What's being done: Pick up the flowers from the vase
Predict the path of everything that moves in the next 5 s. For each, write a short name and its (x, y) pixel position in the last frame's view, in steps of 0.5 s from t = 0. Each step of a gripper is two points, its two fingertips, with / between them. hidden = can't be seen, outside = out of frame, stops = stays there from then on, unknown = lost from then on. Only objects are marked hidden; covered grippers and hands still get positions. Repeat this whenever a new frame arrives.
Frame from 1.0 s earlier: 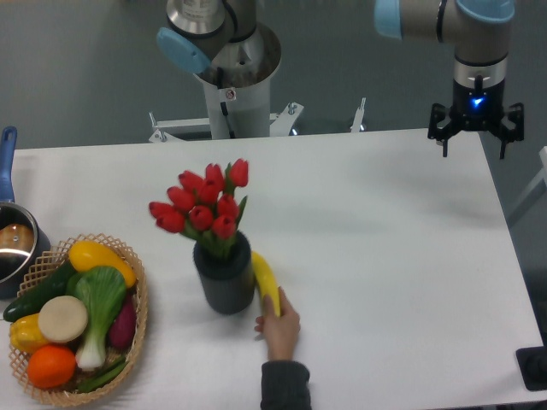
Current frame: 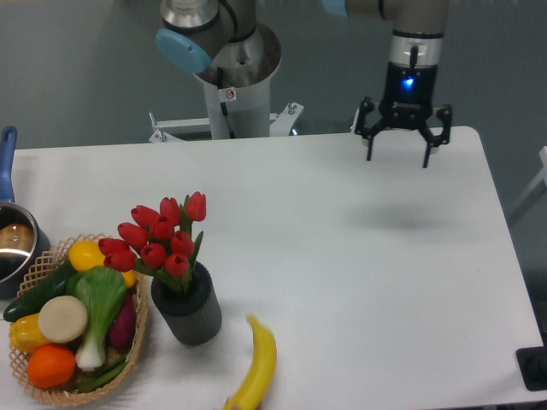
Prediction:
red tulip bouquet: (162, 243) (162, 243) (162, 243) (162, 243) (162, 244) (158, 246) (153, 250) (148, 264) (158, 266) (179, 260) (222, 246)
dark ribbed cylindrical vase: (187, 305) (187, 305) (187, 305) (187, 305) (187, 305) (187, 305) (186, 306) (175, 294) (173, 291) stops
gripper: (422, 165)/(371, 159) (359, 194)/(309, 176) (294, 229)/(251, 199) (227, 249)/(194, 211) (202, 274)/(173, 231) (195, 287)/(167, 243) (172, 282)/(158, 259) (164, 267)/(164, 267) (168, 262)/(168, 262) (179, 259)/(179, 259) (201, 240)/(201, 240)

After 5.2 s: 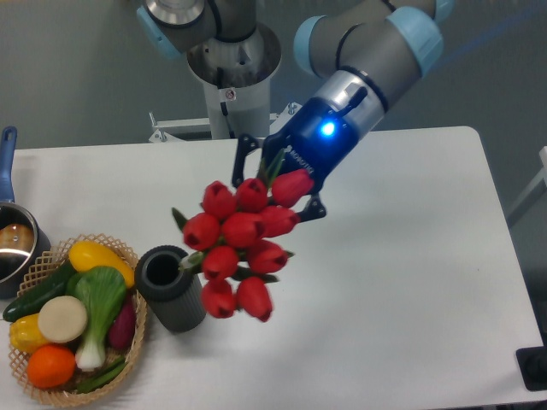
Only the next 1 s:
red tulip bouquet: (244, 237) (327, 244) (381, 264)
gripper: (222, 233)/(222, 233) (312, 238)/(312, 238) (374, 250)/(374, 250)

